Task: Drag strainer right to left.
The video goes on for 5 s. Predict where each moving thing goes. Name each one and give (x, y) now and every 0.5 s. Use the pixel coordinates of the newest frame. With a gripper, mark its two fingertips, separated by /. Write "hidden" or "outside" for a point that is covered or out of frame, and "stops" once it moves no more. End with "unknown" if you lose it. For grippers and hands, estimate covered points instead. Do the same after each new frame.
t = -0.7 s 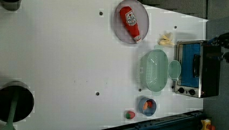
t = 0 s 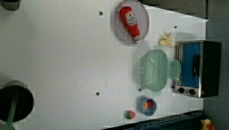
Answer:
green oval strainer: (154, 70) (154, 70) (154, 70) (152, 69) (148, 69) (143, 71) (134, 71) (125, 71) (116, 70) (108, 67) (100, 67)
black robot gripper: outside (174, 64)/(181, 78) (156, 63)/(161, 77) (147, 61)/(150, 75) (140, 62)/(143, 76) (134, 62)/(136, 78) (123, 63)/(126, 80) (114, 61)/(116, 78) (104, 58)/(106, 76) (95, 54)/(97, 73) (86, 55)/(88, 74)

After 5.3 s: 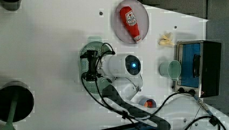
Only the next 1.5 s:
black robot gripper: (80, 57)/(82, 75) (76, 59)/(77, 78) (93, 71)/(100, 90) (146, 56)/(157, 78)

